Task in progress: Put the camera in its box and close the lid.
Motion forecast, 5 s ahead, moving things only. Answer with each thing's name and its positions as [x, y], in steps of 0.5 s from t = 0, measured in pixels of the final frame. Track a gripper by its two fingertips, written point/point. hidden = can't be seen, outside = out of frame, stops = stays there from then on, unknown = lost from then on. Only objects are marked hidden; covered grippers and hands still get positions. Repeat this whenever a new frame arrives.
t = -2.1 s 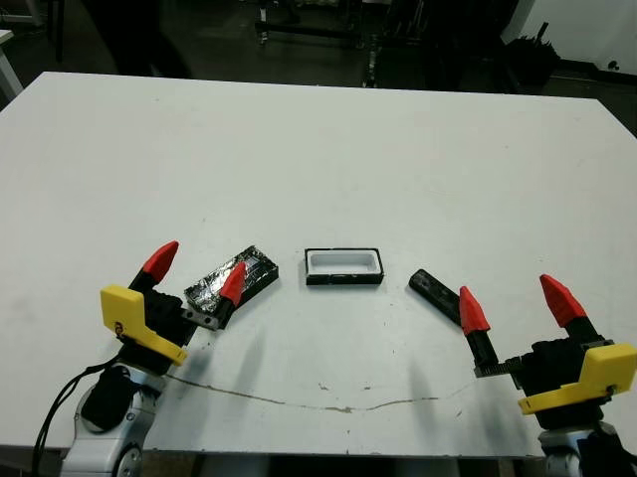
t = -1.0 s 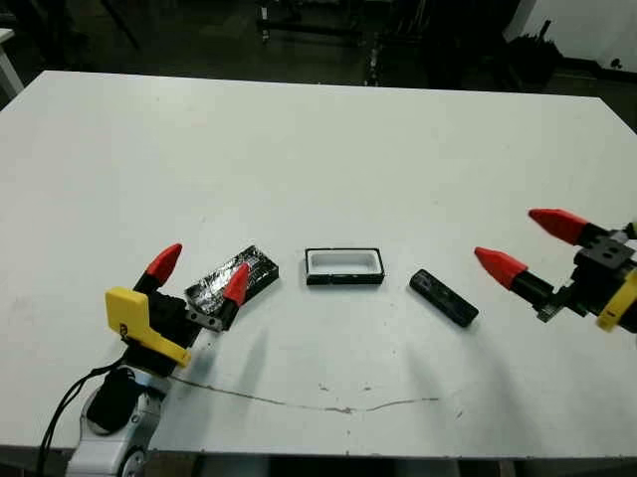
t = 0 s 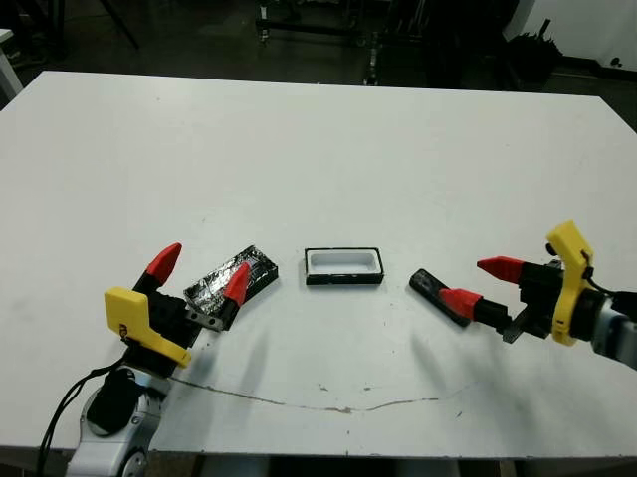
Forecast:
slim black camera: [443, 297] [443, 297] [443, 297] [443, 297] [443, 297] [441, 296] [427, 193] [383, 183] [364, 208] [365, 234] [360, 255]
right gripper: [439, 292]/[477, 263] [430, 310]/[467, 277] [428, 318]/[465, 285] [428, 315]/[459, 288] [431, 309]/[453, 292] [432, 307]/[452, 293] [426, 205]/[438, 185] [388, 197]/[390, 171] [369, 222]/[368, 196] [371, 246]/[369, 222] [367, 267]/[364, 244]

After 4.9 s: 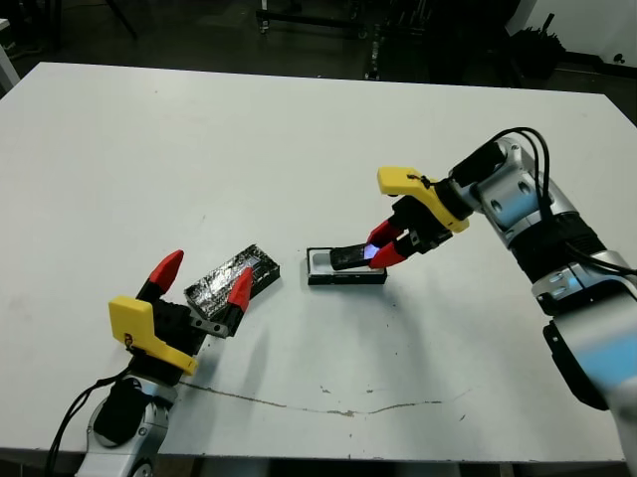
slim black camera: [362, 254] [352, 257] [353, 256] [353, 258] [351, 260] [343, 261] [340, 261] [343, 261] stops
right gripper: [369, 266]/[366, 243] [359, 268]/[355, 246] [358, 267]/[356, 245] [358, 268]/[356, 247] [357, 270]/[355, 249] [349, 272]/[347, 249] [342, 272]/[341, 249] [336, 265]/[335, 237] [351, 245]/[354, 196] [381, 174]/[411, 118] [381, 174]/[410, 132]

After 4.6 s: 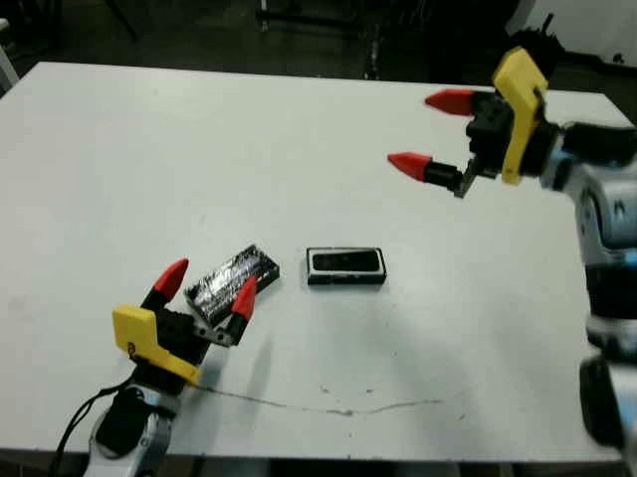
left gripper: [187, 259]/[255, 276] [187, 259]/[255, 276] [188, 259]/[255, 276] [188, 258]/[255, 275] [188, 260]/[256, 277] [189, 262]/[256, 279] [177, 255]/[246, 272] [168, 199]/[234, 246] [197, 193]/[245, 252] [213, 216]/[251, 272] [213, 228]/[249, 280]
right gripper: [387, 157]/[425, 100] [380, 179]/[406, 139] [372, 200]/[387, 179] [364, 222]/[367, 218] [359, 259]/[362, 255] [360, 260]/[363, 255] [407, 233]/[412, 229] [481, 267]/[487, 263] [483, 294]/[489, 290] stops

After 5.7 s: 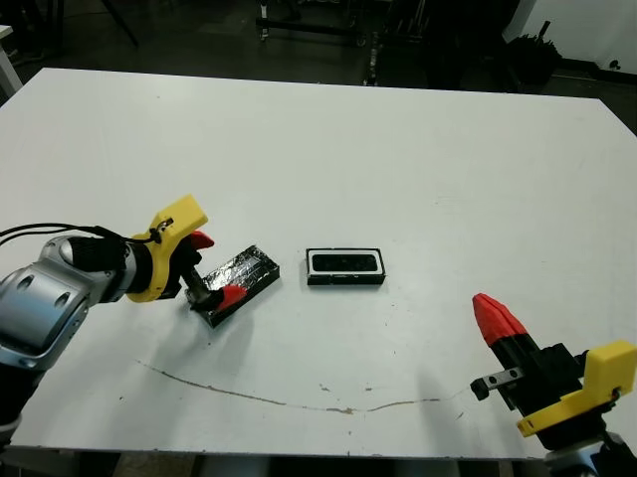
glossy black box lid: [232, 285] [232, 285] [232, 285] [232, 285] [232, 285] [232, 285] [233, 282] [250, 269] [268, 256] [284, 247] [294, 255]
left gripper: [214, 243]/[247, 290] [217, 245]/[247, 296] [221, 248]/[247, 303] [223, 258]/[249, 312] [219, 268]/[250, 318] [222, 265]/[251, 316] [221, 265]/[244, 297] [238, 252]/[260, 285] [256, 239]/[277, 272] [273, 230]/[292, 264] [286, 237]/[300, 273]

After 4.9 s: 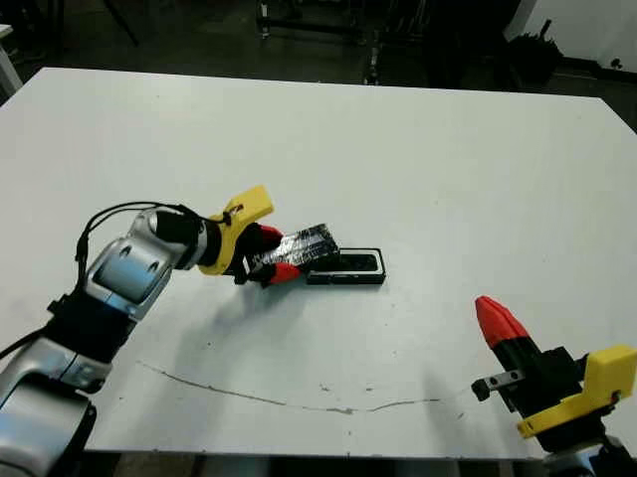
glossy black box lid: [293, 254] [301, 258] [305, 259] [319, 258] [327, 259] [336, 261] [351, 262] [353, 265] [349, 266] stops
left gripper: [285, 236]/[300, 272] [293, 241]/[303, 276] [297, 241]/[305, 277] [311, 240]/[319, 277] [318, 240]/[326, 279] [327, 242]/[336, 280] [343, 243]/[350, 282] [346, 246]/[353, 285] [348, 246]/[356, 291] [330, 242]/[340, 298] [274, 236]/[287, 294]
right gripper: [476, 299]/[483, 296] [477, 303]/[483, 300] [477, 307]/[484, 303] [478, 307]/[485, 303] [482, 304]/[489, 301] [491, 299]/[498, 295] [491, 299]/[497, 296] [489, 302]/[496, 299] [486, 306]/[493, 303] [483, 309]/[490, 306] [480, 309]/[486, 305]

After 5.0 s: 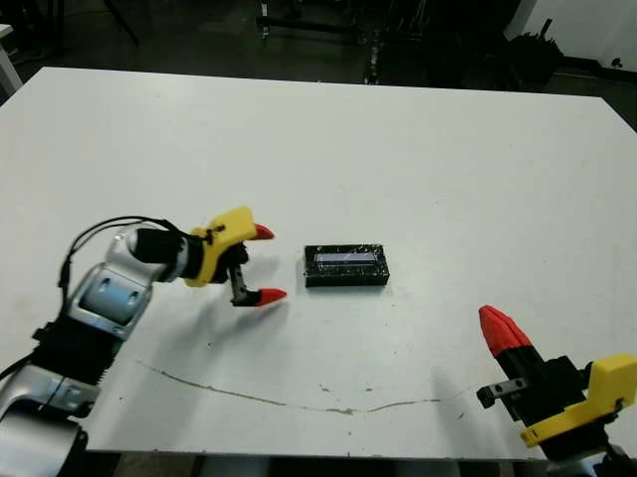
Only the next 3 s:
left gripper: [274, 236]/[287, 294] [240, 204]/[266, 255] [295, 222]/[312, 252] [341, 242]/[350, 252] [349, 264]/[354, 271] [332, 262]/[336, 268] [211, 172]/[217, 175]
right gripper: [480, 309]/[486, 305] [476, 309]/[483, 305] [482, 302]/[489, 299] [486, 297]/[493, 294] [484, 296]/[490, 293] [489, 294]/[495, 292] [514, 276]/[522, 273]

